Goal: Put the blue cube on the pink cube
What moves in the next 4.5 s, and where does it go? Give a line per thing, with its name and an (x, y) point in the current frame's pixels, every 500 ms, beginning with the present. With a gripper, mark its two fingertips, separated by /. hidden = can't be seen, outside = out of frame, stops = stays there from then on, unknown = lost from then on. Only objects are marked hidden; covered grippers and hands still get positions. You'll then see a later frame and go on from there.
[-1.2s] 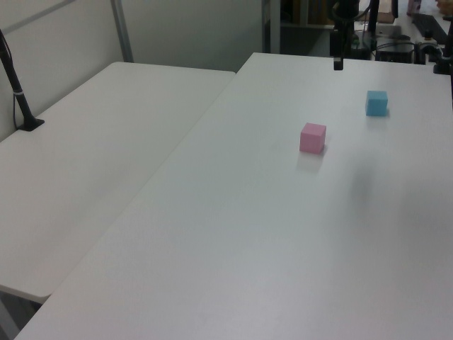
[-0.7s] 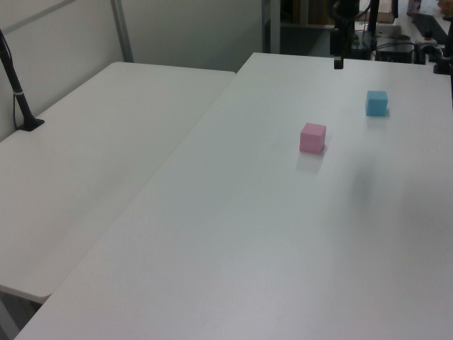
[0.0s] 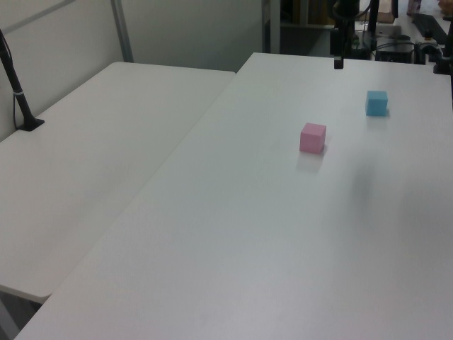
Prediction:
blue cube: (377, 103) (377, 103) (377, 103) (377, 103) (375, 103) (363, 96) (337, 88) (320, 108) (317, 117) (318, 119)
gripper: (347, 54)/(339, 68) (348, 53)/(341, 67) (363, 62)/(361, 76) (380, 78)/(380, 92) (381, 89)/(384, 102) (372, 95)/(373, 103) (343, 79)/(342, 87) (322, 105)/(319, 113) (324, 107)/(321, 116) (325, 107)/(321, 118)

